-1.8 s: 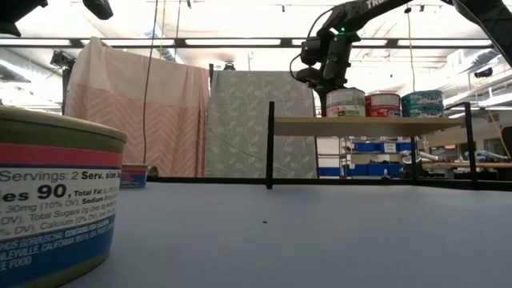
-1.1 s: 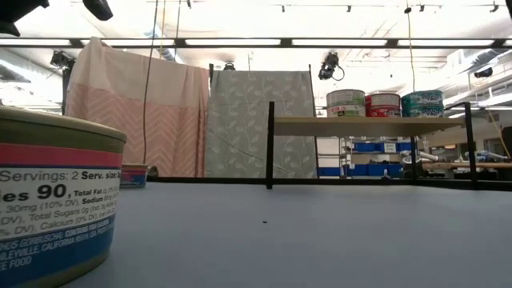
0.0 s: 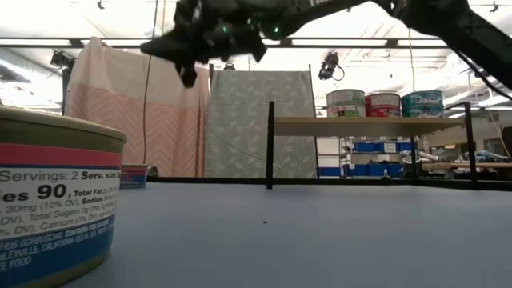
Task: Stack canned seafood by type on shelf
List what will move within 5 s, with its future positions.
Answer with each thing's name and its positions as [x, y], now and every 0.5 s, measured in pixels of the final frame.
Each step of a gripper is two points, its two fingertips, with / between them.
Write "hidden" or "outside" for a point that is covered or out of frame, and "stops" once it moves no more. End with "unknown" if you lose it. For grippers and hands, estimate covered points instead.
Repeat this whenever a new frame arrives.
pink and blue salmon can: [126, 176] [126, 176] [126, 176] [126, 176] [126, 176] [126, 176] [126, 176] [124, 176] [125, 176] [129, 175] [137, 175]
robot's left gripper: outside outside [93, 46]/[93, 46] [107, 89]/[107, 89] [120, 128]/[120, 128] [139, 148]/[139, 148] [141, 164]/[141, 164] [147, 160]/[147, 160] [138, 159]/[139, 159] [135, 167]/[135, 167] [150, 169]/[151, 169]
robot's right gripper: [143, 37]/[143, 37] [154, 26]/[154, 26] outside outside outside outside outside outside outside stops

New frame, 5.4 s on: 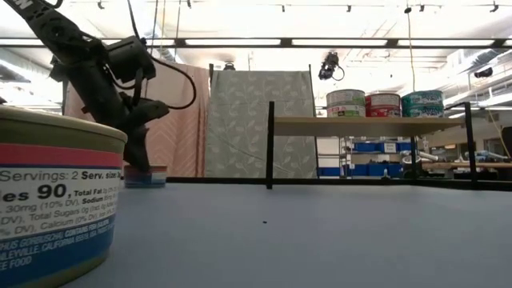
robot's left gripper: [149, 171]/[149, 171] [183, 132]/[183, 132] [135, 134]/[135, 134] [122, 172]/[122, 172] [178, 135]/[178, 135] [151, 156]/[151, 156] [153, 167]/[153, 167] [170, 165]/[170, 165] [158, 169]/[158, 169] [176, 152]/[176, 152] [154, 162]/[154, 162]

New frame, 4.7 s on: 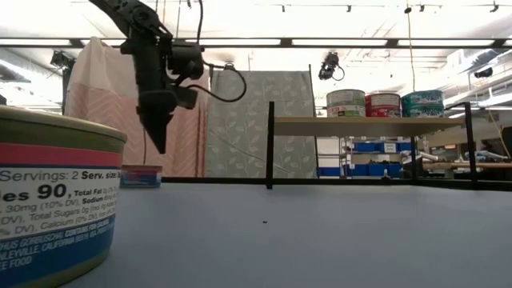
pink and blue salmon can: [141, 176] [142, 176] [160, 169] [168, 166] [169, 167] [178, 167] stops
robot's left gripper: [165, 154]/[165, 154] [151, 168]/[151, 168] [157, 176]/[157, 176] [169, 180]/[169, 180] [162, 189]/[162, 189] [190, 162]/[191, 161] [236, 96]/[237, 91] [246, 14]/outside [195, 57]/[181, 54] [183, 107]/[168, 105] [191, 137]/[175, 138]

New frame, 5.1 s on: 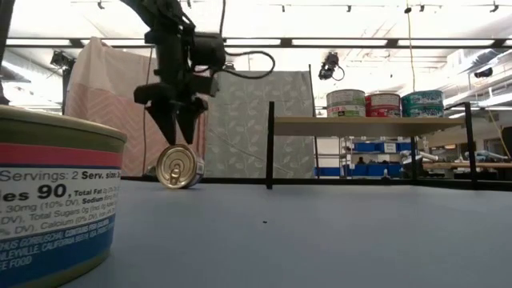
pink and blue salmon can: [179, 166] [179, 166] [179, 166] [179, 166] [196, 138] [225, 92] [254, 45] [260, 26] [249, 26] [239, 26] [264, 44]
robot's left gripper: [190, 144]/[173, 145] [194, 161]/[178, 160] [191, 169]/[177, 167] [187, 174]/[176, 172] [183, 170]/[175, 168] [232, 96]/[232, 92] [262, 33]/[271, 20] [263, 41]/[274, 29] [242, 42]/[254, 30] [234, 38]/[240, 20] [259, 56]/[263, 39]

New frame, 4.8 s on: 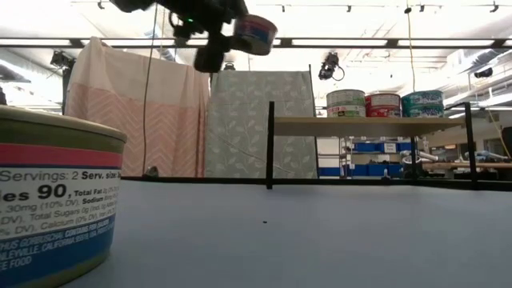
pink and blue salmon can: [255, 35] [278, 56] [282, 82] [297, 86] [301, 92] [298, 95] [298, 96] [298, 97] [299, 99] [305, 102] [310, 106]
robot's left gripper: [249, 47]/[253, 29] [272, 66]/[276, 49] [276, 88]/[284, 73] [283, 95]/[292, 81] [294, 102]/[303, 88] [290, 106]/[299, 92] [290, 105]/[300, 91] [290, 105]/[303, 86] [287, 106]/[300, 89] [287, 106]/[303, 85] [291, 92]/[304, 70]

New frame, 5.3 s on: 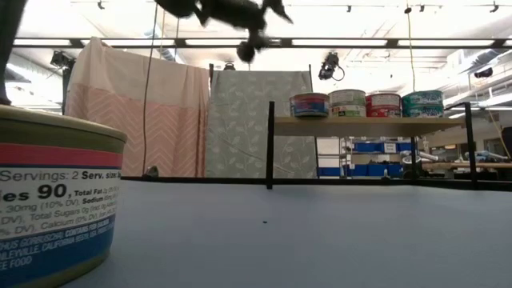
robot's left gripper: [285, 47]/[295, 27] outside outside outside outside outside outside stops
robot's right gripper: outside outside outside outside outside outside outside outside [137, 70]/[138, 71] outside [113, 26]/[113, 27]

